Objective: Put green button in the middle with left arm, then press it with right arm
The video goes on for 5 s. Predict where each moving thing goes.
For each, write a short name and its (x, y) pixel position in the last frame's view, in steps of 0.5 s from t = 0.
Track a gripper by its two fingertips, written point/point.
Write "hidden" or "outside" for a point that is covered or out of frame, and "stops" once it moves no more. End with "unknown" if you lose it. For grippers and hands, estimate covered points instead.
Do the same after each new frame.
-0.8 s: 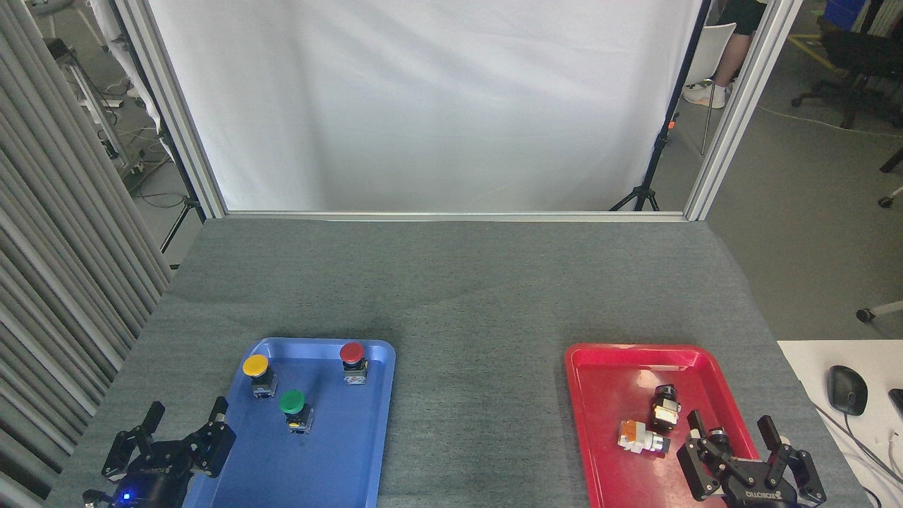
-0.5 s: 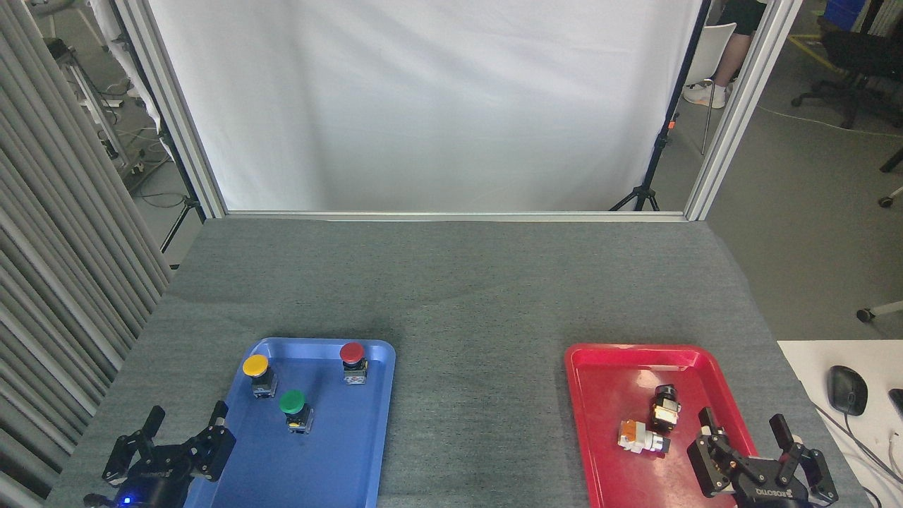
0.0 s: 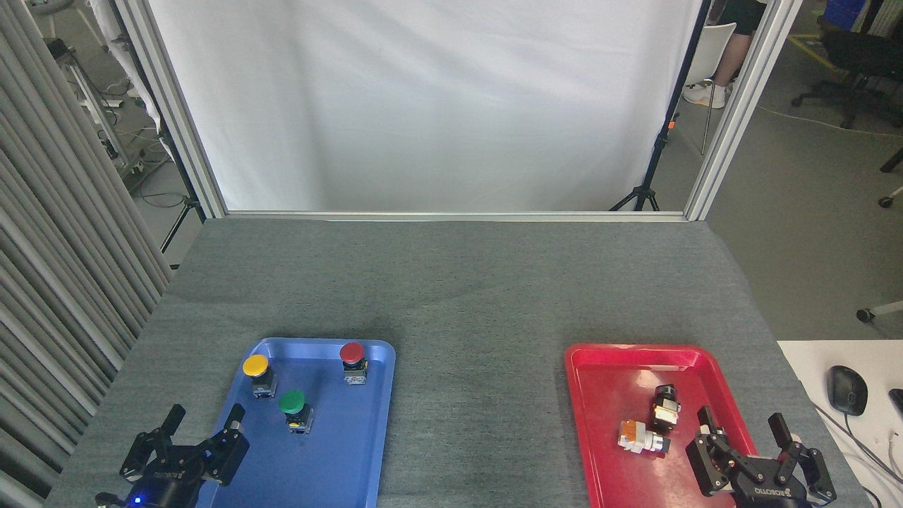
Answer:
green push button: (296, 411) (296, 411) (296, 411) (296, 411) (296, 411) (296, 411) (296, 410) (296, 408) (315, 401) (390, 386) (471, 401)
robot's left gripper: (180, 401)/(235, 400) (185, 402)/(240, 401) (188, 401)/(242, 399) (193, 402)/(247, 402) (195, 404)/(249, 404) (250, 409)/(302, 420) (285, 412)/(333, 418) (270, 410)/(314, 411) (309, 403)/(309, 403) (417, 379)/(417, 379) (476, 399)/(476, 399)

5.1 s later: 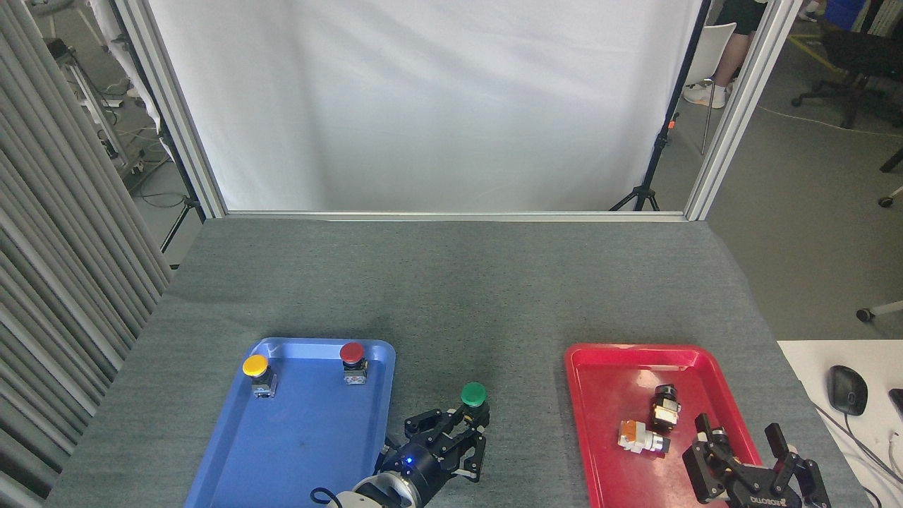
green push button: (474, 405) (490, 416) stops
robot's left gripper: (479, 403)/(479, 403) (468, 403)/(512, 431) (430, 394)/(479, 421) (264, 396)/(326, 400) (258, 399)/(320, 401) (257, 401)/(318, 402) (256, 406)/(317, 406) (255, 409)/(315, 409) (247, 403)/(307, 401) (251, 402)/(312, 401) (254, 401)/(314, 401)
robot's right gripper: (768, 422)/(702, 415) (767, 425)/(701, 416) (745, 428)/(682, 420) (699, 424)/(639, 423) (578, 397)/(558, 399) (508, 391)/(498, 393) (485, 401)/(481, 402) (480, 408)/(480, 408) (507, 386)/(489, 389) (635, 396)/(576, 395) (716, 421)/(651, 414)

